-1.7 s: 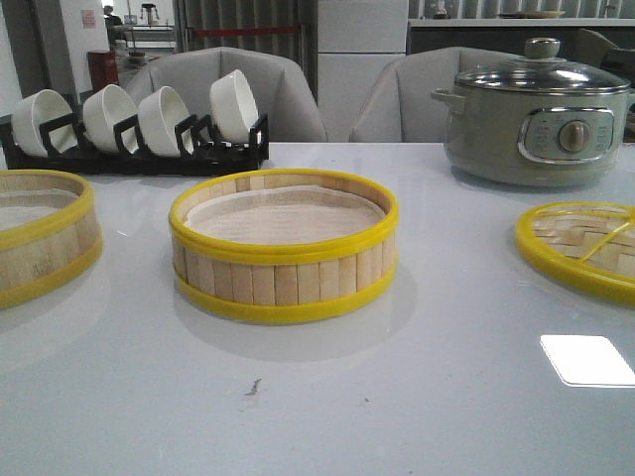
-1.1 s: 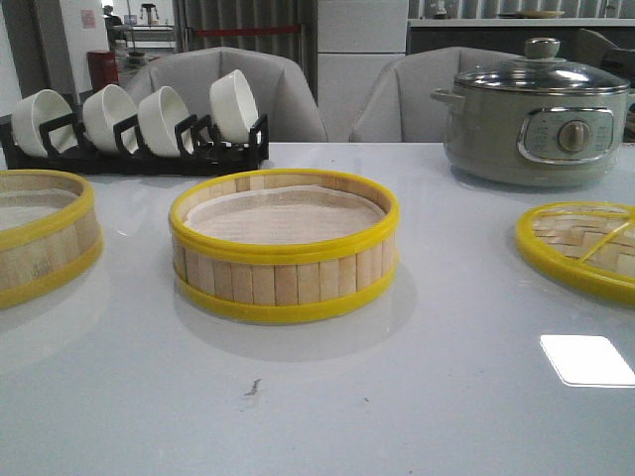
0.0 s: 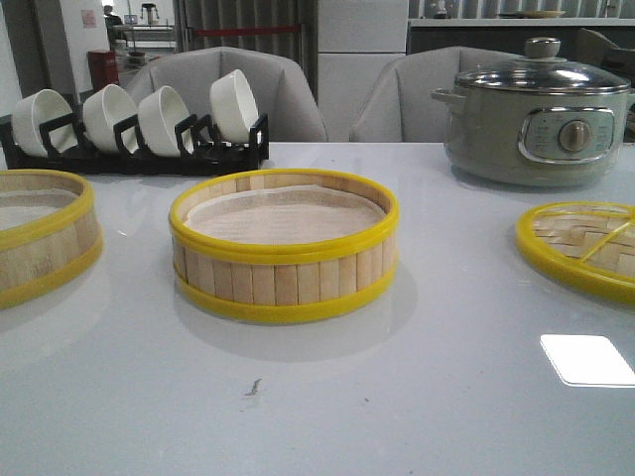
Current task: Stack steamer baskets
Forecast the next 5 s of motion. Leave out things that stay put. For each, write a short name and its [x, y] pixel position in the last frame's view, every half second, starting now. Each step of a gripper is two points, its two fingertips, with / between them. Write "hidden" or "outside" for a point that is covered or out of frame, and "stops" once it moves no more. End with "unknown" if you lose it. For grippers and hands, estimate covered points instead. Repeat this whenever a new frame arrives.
bamboo steamer basket with yellow rims: [2, 240] [2, 240] [3, 238] [45, 223] [222, 181] [268, 182] [272, 184] [275, 185] [279, 186] stops
robot's left gripper: outside [28, 205]/[76, 207] [66, 259]/[108, 259] [147, 192]/[161, 192] [338, 147]/[352, 149] [387, 197]/[401, 200] [390, 193]/[404, 196] [392, 191]/[407, 194] [398, 199]/[413, 201] [397, 199]/[415, 202] [387, 128]/[427, 134]

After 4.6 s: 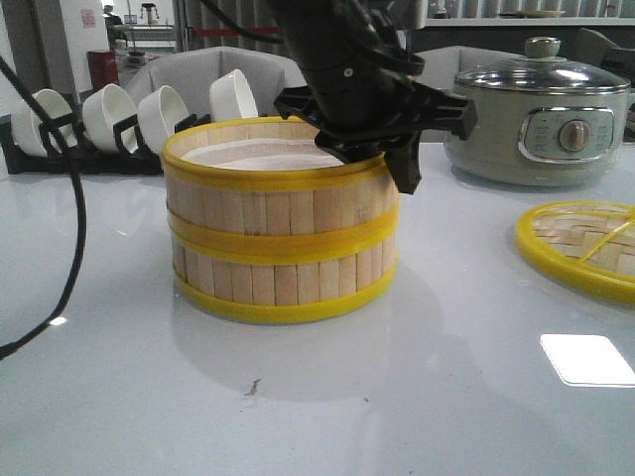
robot's left gripper: [396, 192]/[422, 196] [385, 115]/[408, 119] outside outside outside outside outside stops

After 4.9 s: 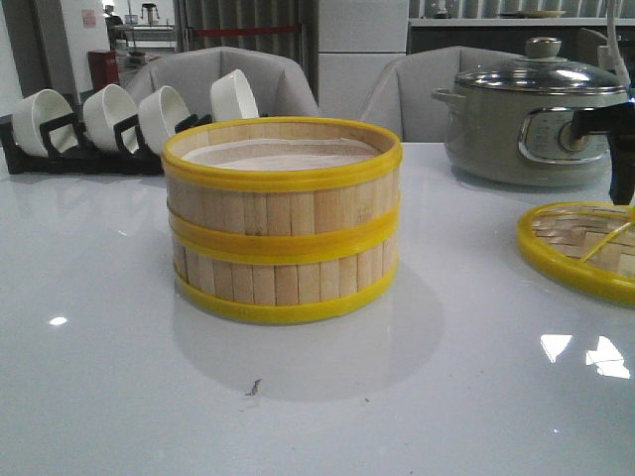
woven steamer lid with yellow rim: [627, 251] [627, 251] [627, 251] [601, 221] [461, 75] [322, 109] [275, 139] [282, 140] stops
robot's right gripper: outside outside outside outside outside [283, 48]/[307, 53] [282, 68]/[306, 71] [285, 68]/[308, 70] outside outside outside

